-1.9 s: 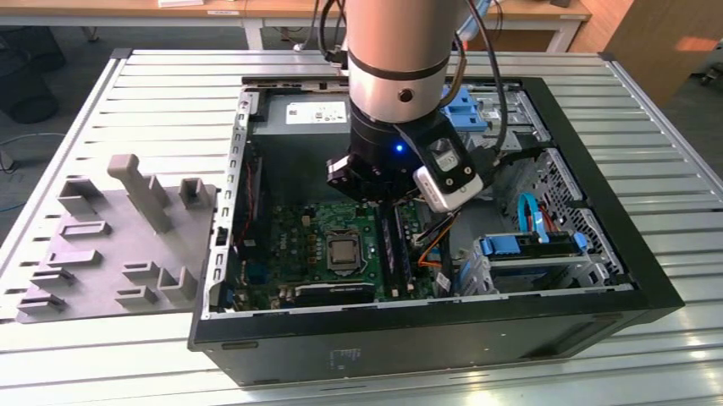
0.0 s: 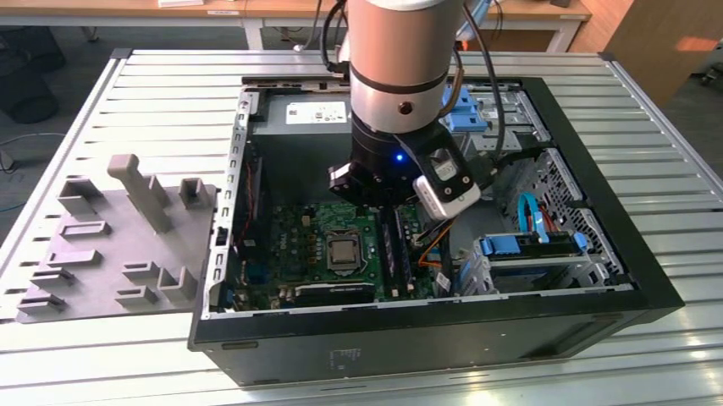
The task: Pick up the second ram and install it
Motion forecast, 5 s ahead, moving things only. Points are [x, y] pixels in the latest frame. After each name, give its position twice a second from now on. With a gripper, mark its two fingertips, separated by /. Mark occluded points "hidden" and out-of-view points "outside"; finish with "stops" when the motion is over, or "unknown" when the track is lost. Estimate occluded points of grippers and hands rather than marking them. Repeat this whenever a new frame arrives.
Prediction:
black robot gripper: [378, 220]/[385, 220] [380, 222]/[386, 222] [381, 223]/[387, 223] [382, 225]/[389, 225] [383, 227]/[390, 227] [385, 230]/[392, 230] [385, 232]/[392, 232] [385, 234]/[392, 234] stops

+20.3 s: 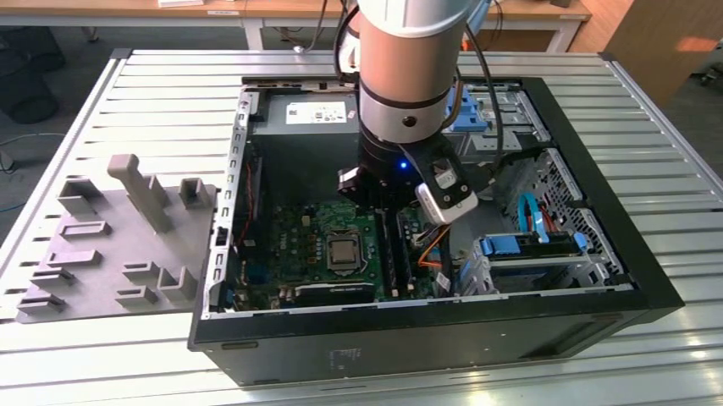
black robot gripper: [383, 224]/[390, 224] [383, 223]/[390, 223] [383, 220]/[389, 220] [382, 216]/[388, 216] [381, 211]/[387, 211] stops

